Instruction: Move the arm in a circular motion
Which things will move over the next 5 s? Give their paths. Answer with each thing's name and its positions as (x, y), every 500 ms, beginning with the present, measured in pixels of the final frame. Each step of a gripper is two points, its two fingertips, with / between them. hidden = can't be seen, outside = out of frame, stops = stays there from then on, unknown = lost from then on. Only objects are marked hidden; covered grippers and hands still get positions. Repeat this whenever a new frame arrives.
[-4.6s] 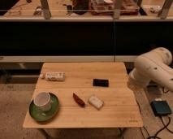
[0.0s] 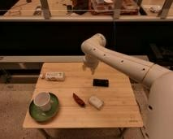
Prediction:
robot's right gripper: (92, 73)/(84, 69) (93, 65)/(92, 64) (112, 70)/(111, 69) (122, 85)/(121, 85) (112, 92)/(111, 91) (93, 93)/(91, 92) (74, 89)/(73, 89) (69, 75)/(68, 75) (80, 69)/(79, 69) (98, 70)/(96, 69) (105, 80)/(103, 79)

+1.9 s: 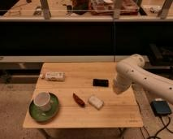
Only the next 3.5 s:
robot's right gripper: (115, 91)/(114, 90) (97, 93)/(96, 92) (78, 91)/(76, 91) (69, 79)/(68, 78) (77, 70)/(76, 69) (93, 69)/(92, 68) (104, 77)/(103, 76) (105, 89)/(102, 88)

